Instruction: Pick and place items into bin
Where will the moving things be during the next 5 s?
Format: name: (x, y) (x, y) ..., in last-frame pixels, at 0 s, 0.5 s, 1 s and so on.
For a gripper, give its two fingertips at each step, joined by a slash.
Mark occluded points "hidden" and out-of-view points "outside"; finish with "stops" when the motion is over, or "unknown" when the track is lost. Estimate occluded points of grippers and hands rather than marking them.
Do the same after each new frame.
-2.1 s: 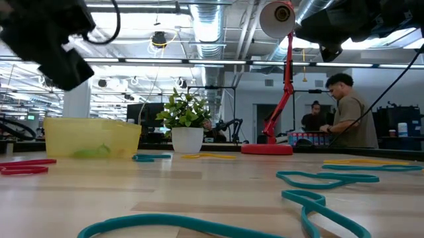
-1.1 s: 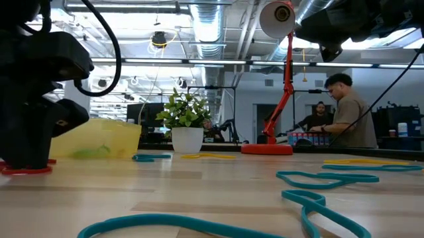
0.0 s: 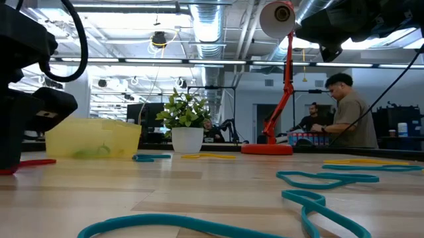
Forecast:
red rubber band: (16, 167) (23, 165) (40, 150) (75, 116) (93, 117) hidden hidden hidden hidden hidden hidden
robot's left gripper: (4, 192)/outside (6, 188)/(4, 188) (81, 94)/(81, 94) (105, 62)/(105, 62) (98, 104)/(98, 104) (100, 109)/(100, 112) (134, 86)/(136, 88) (150, 78)/(151, 79) (135, 76)/(137, 77) stops
robot's right gripper: (301, 25)/(296, 33) (301, 26)/(296, 35) (302, 30)/(296, 38) (300, 39)/(295, 46) (300, 39)/(295, 46) (300, 39)/(295, 46) (300, 39)/(295, 46) (300, 39)/(295, 47) (348, 133)/(350, 138) (360, 156)/(360, 158) (351, 154)/(350, 154)

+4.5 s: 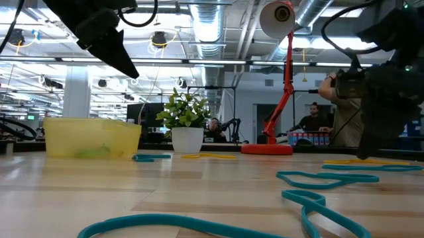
yellow rubber band: (365, 161) (365, 161) (365, 161) (365, 161) (366, 161) (362, 162) (322, 149) (266, 83) (228, 74) (200, 72) (185, 66)
robot's left gripper: (135, 76)/(136, 76) (135, 76)/(136, 76) (135, 76)/(136, 77) (126, 90)/(128, 91) (139, 81)/(141, 82) (139, 81)/(141, 82) (140, 81)/(141, 82) (142, 76)/(145, 77) (179, 48)/(181, 45) (185, 48)/(185, 45) (181, 56)/(181, 54)
robot's right gripper: (360, 156)/(360, 158) (351, 154)/(350, 154) (357, 158)/(357, 157) (354, 156)/(354, 155) (356, 166)/(356, 164) (347, 164)/(348, 163) (311, 145)/(311, 145) (253, 64)/(253, 64) (225, 58)/(225, 58) (189, 55)/(189, 55) (189, 51)/(189, 51)

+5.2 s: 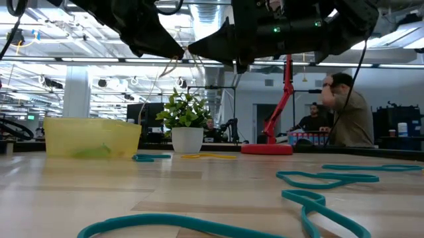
yellow rubber band: (182, 63) (183, 65) (171, 68) (146, 92) hidden hidden hidden hidden hidden hidden hidden
robot's left gripper: (181, 57)/(182, 55) (182, 57)/(182, 57) (182, 58)/(182, 58) (137, 91)/(137, 91) (108, 115)/(108, 115) (103, 118)/(105, 120) (106, 117)/(109, 120) (130, 104)/(133, 107) (145, 88)/(147, 89) stops
robot's right gripper: (189, 49)/(189, 49) (189, 49)/(189, 49) (190, 60)/(191, 61) (192, 70)/(194, 72) (192, 70)/(194, 73) (192, 70)/(194, 73) (192, 70)/(194, 73) (199, 92)/(201, 94) (228, 136)/(232, 137) (232, 138)/(235, 138) (233, 139)/(236, 140)

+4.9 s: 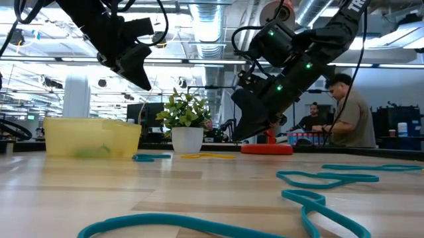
yellow rubber band: (208, 156) (206, 156) (204, 155) (203, 155) (202, 152) (202, 154) (203, 155) (203, 155) (201, 155) (197, 155) (185, 141)
robot's right gripper: (233, 140)/(236, 140) (228, 153)/(232, 153) (216, 164)/(221, 163) (209, 158)/(214, 157) (206, 155)/(206, 155) (192, 95)/(192, 95) (213, 155)/(217, 154) (202, 143)/(208, 142) (197, 149)/(202, 148) (193, 158)/(197, 157) (179, 141)/(179, 141)

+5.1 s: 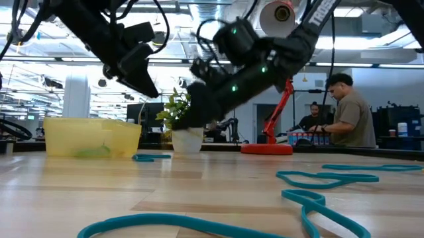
yellow rubber band: (182, 137) (180, 122) (163, 112) (148, 108) (142, 107) (142, 113) (127, 119) (95, 118) hidden hidden hidden
robot's left gripper: (154, 95)/(157, 96) (169, 91)/(169, 89) (164, 96)/(164, 95) (151, 110)/(151, 110) (154, 107)/(154, 107) (148, 111)/(148, 111) (112, 111)/(112, 111) (109, 113)/(109, 113) (105, 120)/(108, 124) (126, 110)/(127, 112) (84, 34)/(77, 25)
robot's right gripper: (173, 128)/(174, 128) (169, 108)/(169, 108) (161, 98)/(162, 98) (159, 92)/(159, 92) (160, 94)/(160, 94) (170, 113)/(173, 114) (173, 118)/(176, 119) stops

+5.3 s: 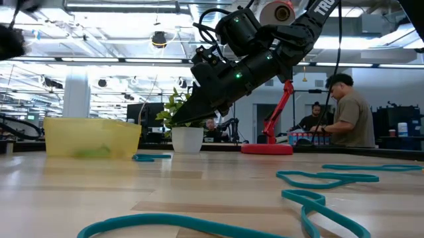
yellow rubber band: hidden hidden hidden (88, 74) (94, 88) hidden hidden hidden hidden hidden hidden
robot's left gripper: outside outside outside (79, 54)/(79, 54) (97, 66)/(97, 66) (113, 84)/(113, 84) (124, 118)/(125, 120) (124, 116)/(127, 120) (135, 80)/(139, 81) (142, 61)/(144, 59) (146, 55)/(147, 52)
robot's right gripper: (173, 120)/(176, 121) (173, 119)/(176, 120) (172, 115)/(175, 116) (170, 114)/(173, 115) (170, 115)/(173, 116) (170, 115)/(173, 116) (171, 115)/(174, 117) (190, 127)/(193, 129) (290, 127)/(291, 129) outside outside

